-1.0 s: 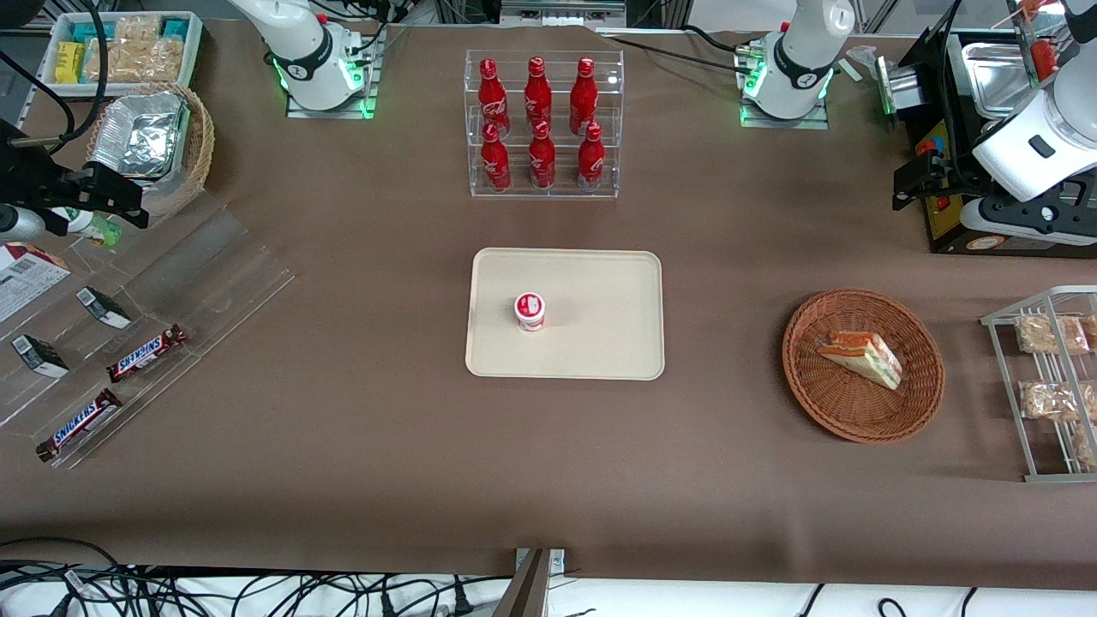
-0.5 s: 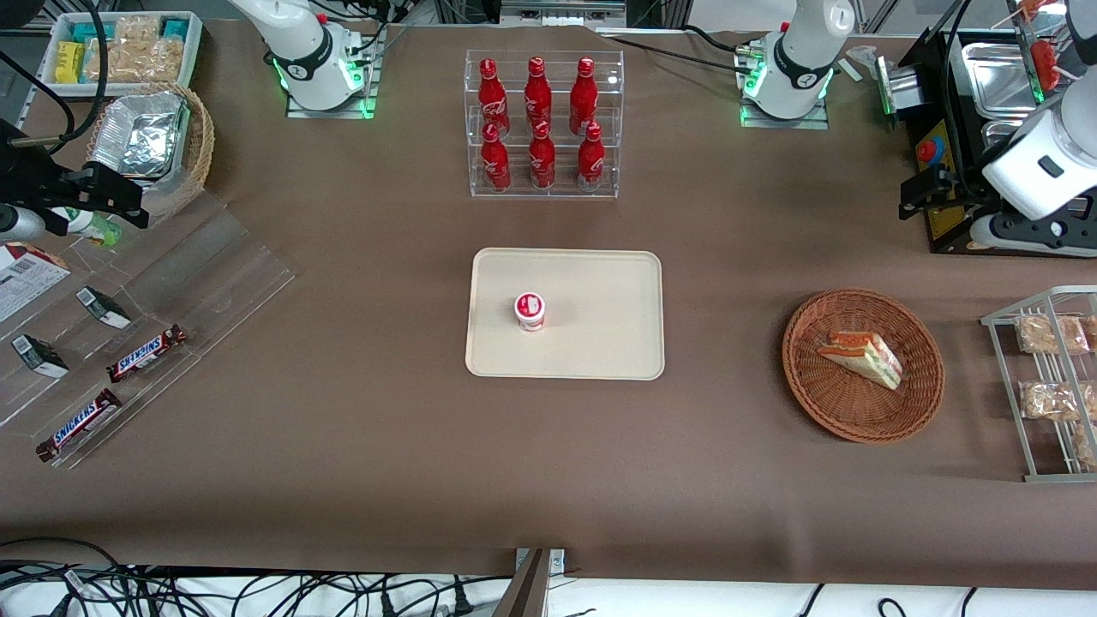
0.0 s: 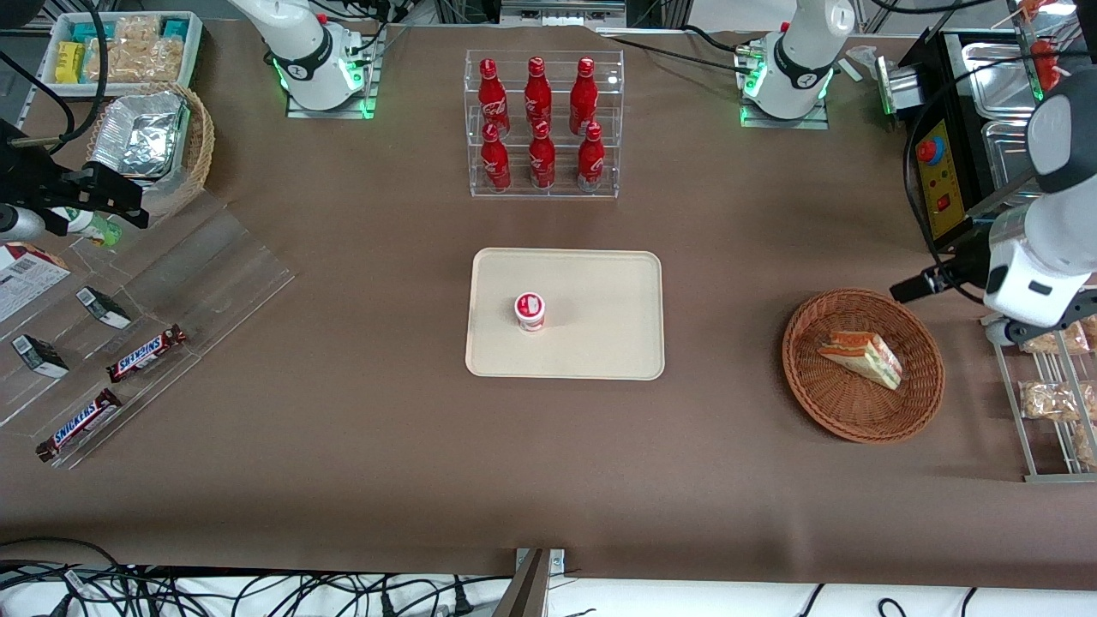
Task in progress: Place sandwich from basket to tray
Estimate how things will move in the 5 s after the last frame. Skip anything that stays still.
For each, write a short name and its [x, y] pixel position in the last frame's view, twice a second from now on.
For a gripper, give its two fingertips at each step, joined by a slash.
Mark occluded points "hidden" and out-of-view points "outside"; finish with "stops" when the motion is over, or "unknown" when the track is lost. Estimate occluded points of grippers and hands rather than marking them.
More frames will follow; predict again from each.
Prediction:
wrapped triangular sandwich: [864, 357] [864, 357] [864, 357] [864, 357] [851, 350] [833, 342] [816, 334] [745, 315] [669, 289] [624, 286] [610, 294]
gripper: [895, 293]/[949, 271] [908, 353]/[940, 314] [891, 380]/[909, 338] [864, 377]/[881, 336] [858, 369]/[869, 342] [867, 358]/[874, 347] [825, 330]/[834, 325] [743, 301]/[753, 299] [659, 267]/[670, 267] [609, 265]/[619, 266] [605, 283]/[615, 284]

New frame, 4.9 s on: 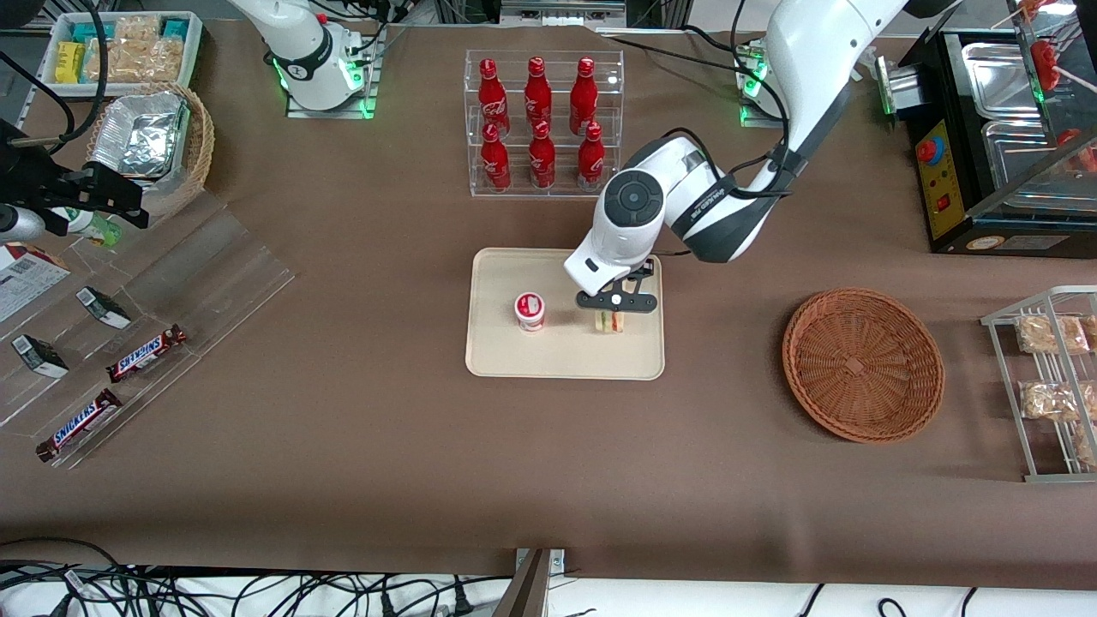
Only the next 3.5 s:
gripper: [605, 281]/[614, 282] [606, 288]/[615, 288] [604, 287]/[615, 287] [592, 289]/[630, 288] [644, 326]/[696, 315] [717, 345]/[771, 325] [783, 324]/[843, 310] [873, 236]/[943, 235]

